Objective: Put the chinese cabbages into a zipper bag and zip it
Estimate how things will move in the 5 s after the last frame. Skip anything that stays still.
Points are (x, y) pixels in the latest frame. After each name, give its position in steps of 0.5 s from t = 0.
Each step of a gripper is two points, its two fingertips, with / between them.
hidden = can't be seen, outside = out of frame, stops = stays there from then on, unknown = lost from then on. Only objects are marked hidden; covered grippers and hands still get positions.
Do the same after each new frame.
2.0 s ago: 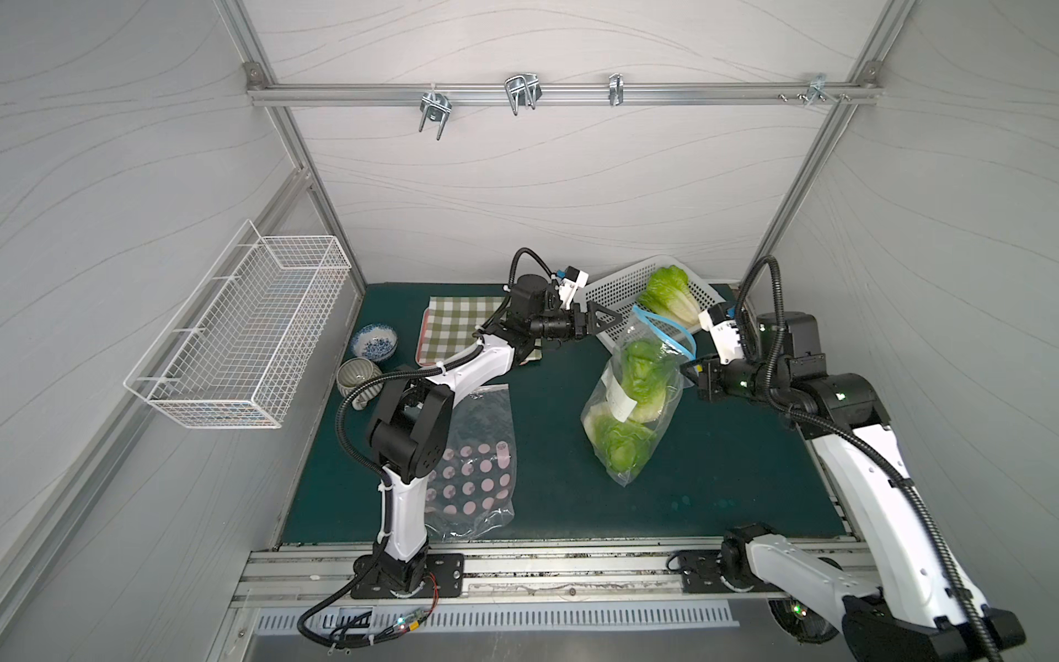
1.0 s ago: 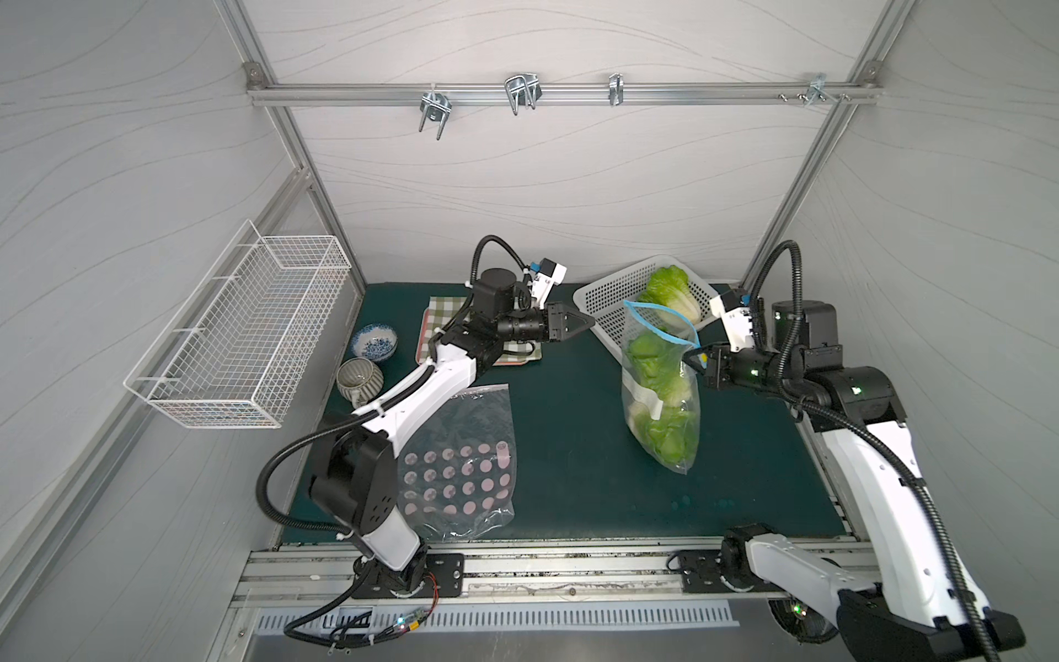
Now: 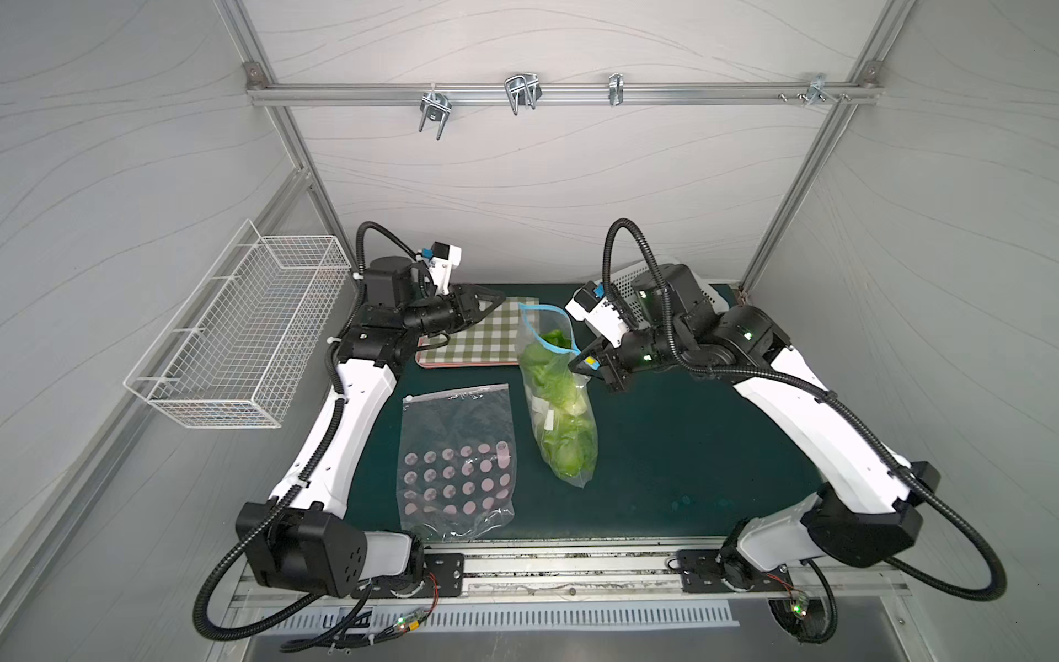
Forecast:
blue-zipper bag with cabbages: (558, 394) (569, 429) (577, 425) (581, 424) (581, 424) (577, 404) (572, 379) stops
robot's left gripper: (499, 301)/(503, 298) (494, 301)/(501, 295) (531, 351)/(542, 344) (542, 348)/(549, 342) (556, 344)/(561, 338) (565, 348)/(565, 347) (530, 319)/(530, 319) (519, 339)/(519, 339) (513, 342)/(513, 342) stops
robot's right gripper: (573, 365)/(573, 365) (623, 382)/(623, 382) (632, 375)/(632, 375) (629, 376)/(629, 376) (627, 377)/(627, 377) (629, 375)/(629, 375) (633, 364)/(633, 364) (624, 358)/(625, 357) (627, 350)/(633, 343) (626, 336)/(628, 334) (627, 327)/(627, 327)

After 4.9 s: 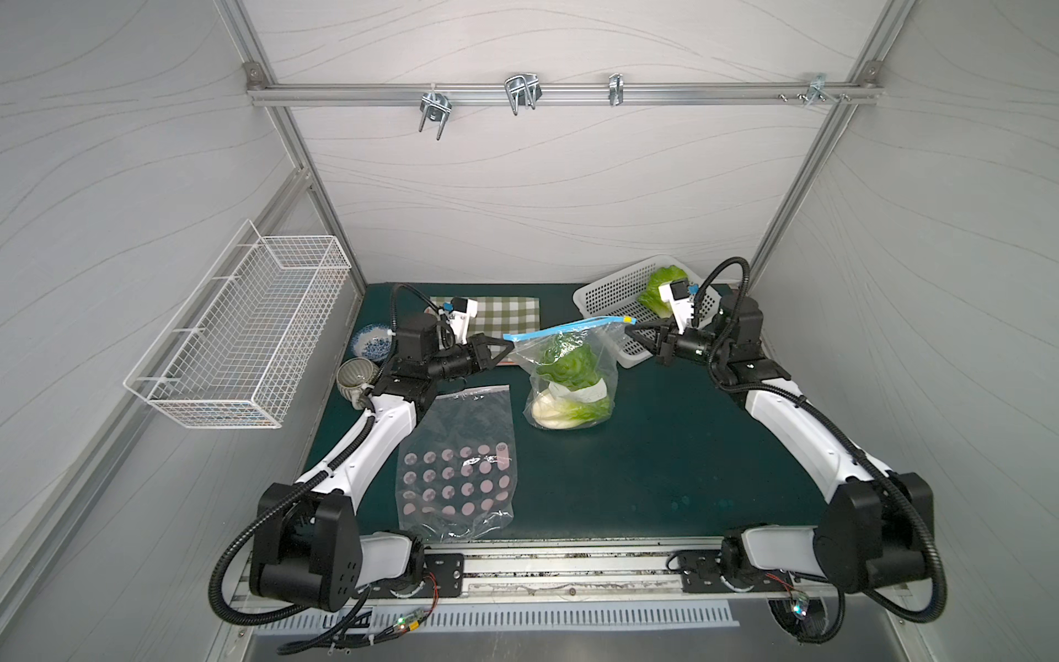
blue-zipper bag with cabbages: (571, 374) (573, 373) (575, 373) (593, 382) (601, 392) (596, 397) (594, 399) (589, 392) (591, 389) (601, 383) (610, 380)
robot's left gripper: (513, 345)/(513, 345) (512, 344)/(513, 344) (477, 298)/(488, 295) (579, 294)/(597, 310) (607, 315)/(618, 333) (617, 319)/(625, 337) (617, 336)/(620, 344) (614, 339)/(615, 341) (595, 340)/(596, 342) (560, 349)/(561, 351) (545, 355)/(546, 356)
robot's right gripper: (627, 328)/(628, 328) (628, 324)/(628, 324) (613, 326)/(613, 326) (616, 333)/(616, 333) (616, 338)/(616, 338) (615, 346)/(615, 346) (618, 344)/(618, 344) (619, 342)/(619, 342) (623, 336)/(623, 336) (638, 322)/(638, 322) (652, 318)/(652, 318)

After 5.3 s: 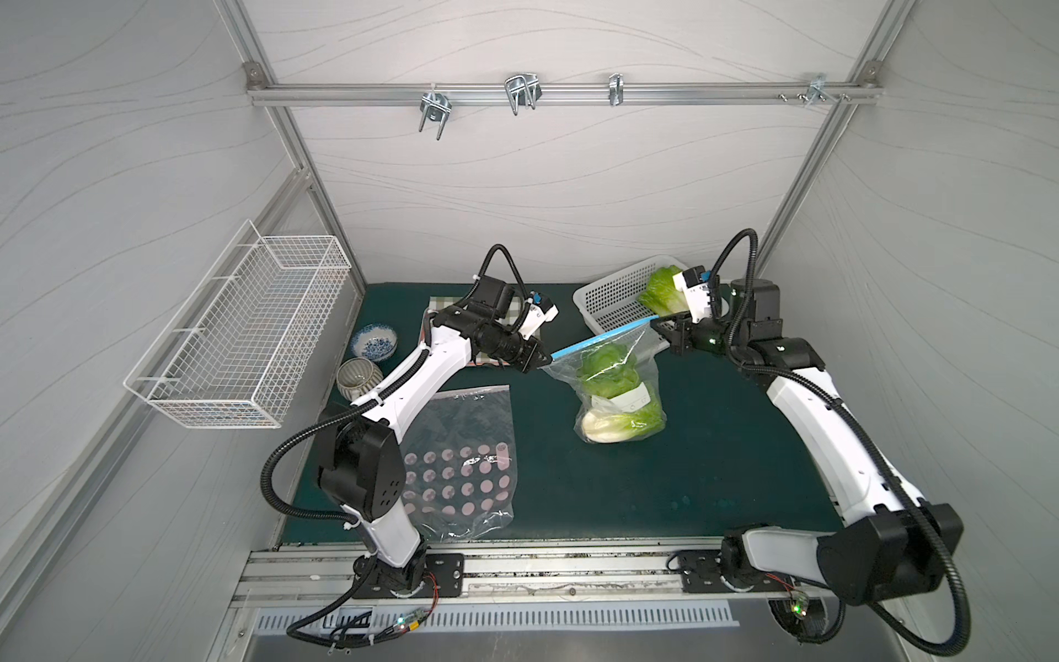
blue-zipper bag with cabbages: (612, 379) (629, 389) (662, 391) (676, 390) (686, 390) (694, 390) (703, 397) (708, 402) (706, 405) (703, 410) (702, 413)
robot's left gripper: (546, 358)/(548, 360) (568, 373)/(570, 374) (615, 372)/(617, 373) (602, 367)/(613, 371) (540, 344)/(559, 347) (493, 383)/(515, 385) (481, 414)/(503, 413) (480, 410)/(502, 409) (484, 409)/(505, 407) (478, 408)/(499, 406) (474, 413)/(495, 410)
robot's right gripper: (655, 321)/(655, 321) (673, 331)/(673, 331) (717, 341)/(719, 342) (653, 349)/(681, 349) (657, 393)/(681, 397) (672, 384)/(700, 388) (686, 412)/(711, 423) (680, 396)/(708, 404) (713, 413)/(741, 429) (669, 423)/(697, 438) (576, 425)/(601, 425)

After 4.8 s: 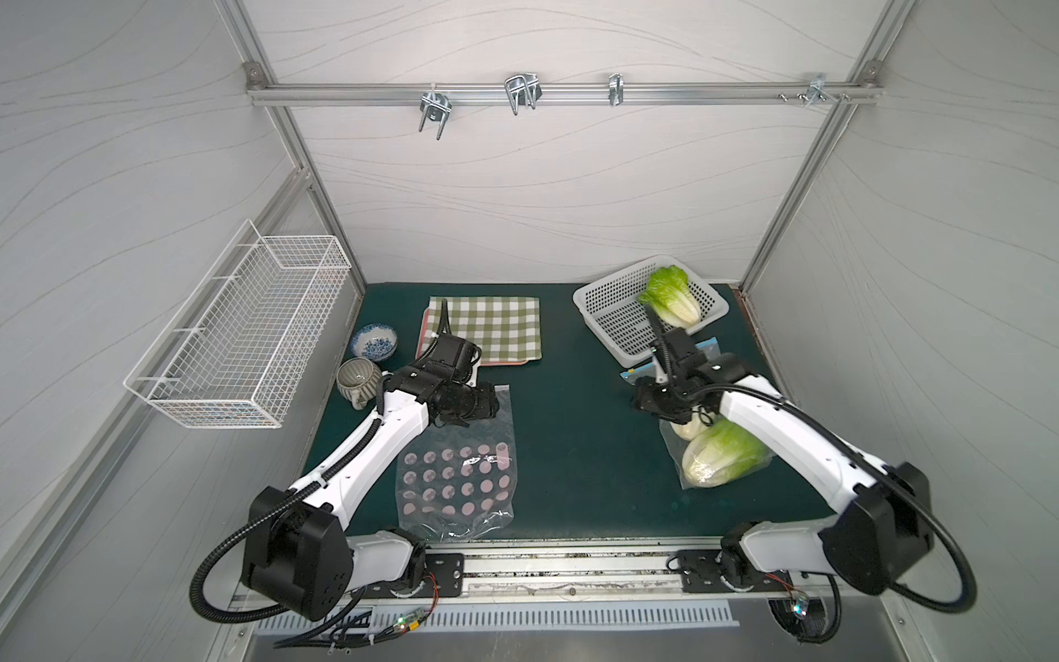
pink-dotted zipper bag: (457, 463) (457, 463) (457, 463) (454, 463) (453, 465) (477, 440) (526, 386) (580, 345) (594, 368) (590, 381) (589, 382)
robot's left gripper: (477, 408)/(498, 406) (462, 422)/(483, 415) (454, 458)/(473, 446) (460, 465)/(477, 451) (466, 457)/(481, 444) (447, 410)/(466, 399) (444, 358)/(467, 350) (510, 398)/(529, 390) (525, 419)/(544, 412) stops
robot's right gripper: (633, 404)/(659, 411) (525, 449)/(548, 447) (502, 430)/(522, 432) (489, 431)/(503, 434) (493, 436)/(494, 437) (508, 415)/(508, 415) (560, 351)/(560, 351) (614, 322)/(614, 322) (627, 377)/(637, 384) (657, 341)/(680, 350) (627, 329)/(648, 333)

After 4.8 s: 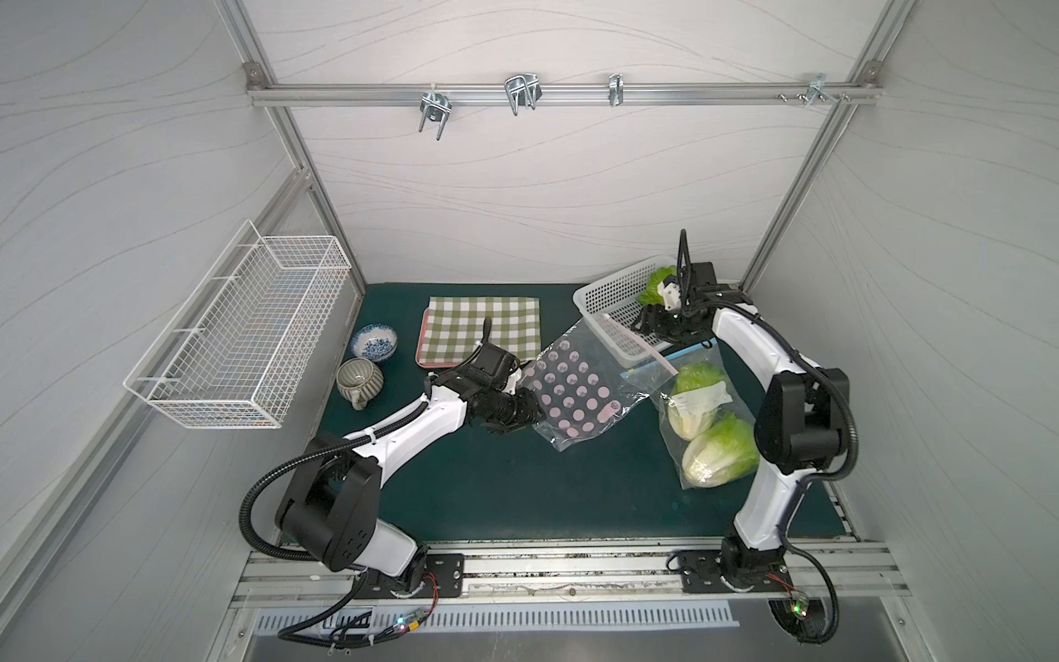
pink-dotted zipper bag: (591, 382) (587, 382) (599, 374) (567, 410) (554, 419) (556, 404) (549, 408) (532, 431) (525, 432) (519, 434) (515, 435)
robot's left gripper: (527, 423)/(546, 417) (527, 423)/(546, 417) (526, 405)/(546, 399) (556, 404)/(581, 402) (561, 416)/(584, 420) (565, 430)/(594, 469) (574, 397)/(597, 419) (567, 420)/(567, 421) (559, 430)/(559, 430) stops
robot's right gripper: (633, 328)/(656, 335) (627, 340)/(636, 342) (622, 327)/(622, 327) (586, 376)/(586, 376) (591, 380)/(591, 380) (591, 372)/(592, 372) (589, 370)/(590, 371) (603, 359)/(614, 371) (601, 406)/(612, 420) (579, 413)/(586, 421) (573, 418)/(579, 425)

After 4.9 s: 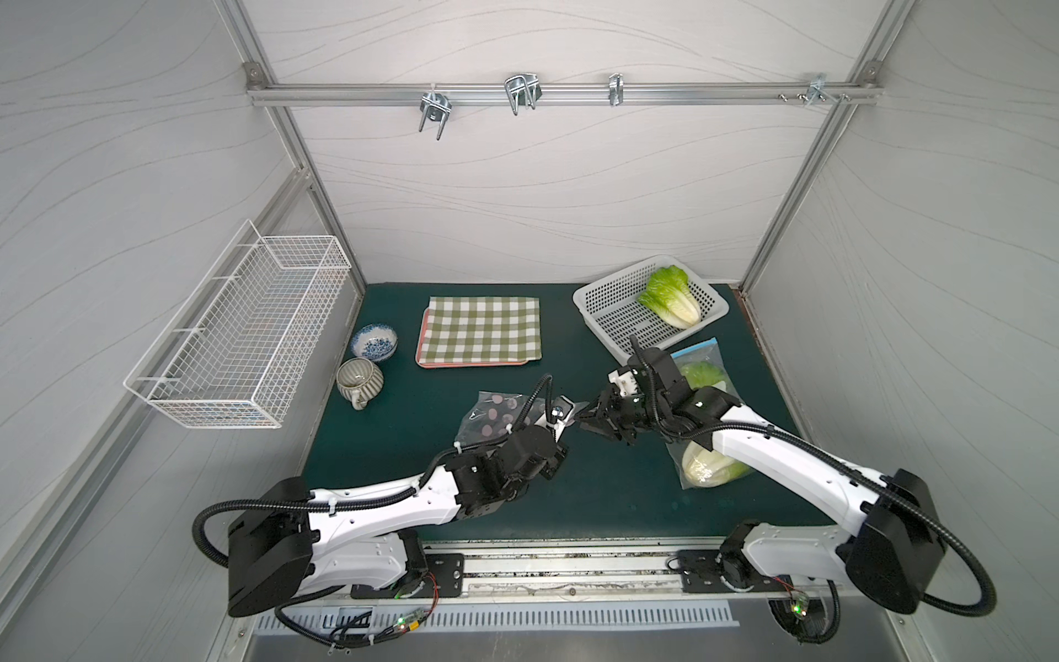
pink-dotted zipper bag: (515, 435) (516, 433) (517, 430) (525, 420) (533, 411) (536, 412) (538, 415) (536, 412) (520, 414) (496, 419) (501, 416)
robot's left gripper: (559, 425)/(559, 425) (561, 424)/(561, 424) (555, 418)/(556, 419) (532, 401)/(557, 418) (523, 372)/(546, 376) (540, 390)/(566, 390) (532, 399)/(546, 399) (545, 400)/(549, 400) (477, 369)/(478, 369) (500, 396)/(500, 396) (520, 393)/(521, 393)
robot's right gripper: (576, 417)/(582, 424) (566, 418)/(573, 427) (575, 412)/(578, 416) (570, 373)/(570, 373) (562, 375)/(562, 375) (558, 380)/(558, 380) (570, 384)/(570, 384) (558, 383)/(558, 383) (513, 357)/(513, 357) (548, 383)/(552, 384) (617, 302)/(637, 312)

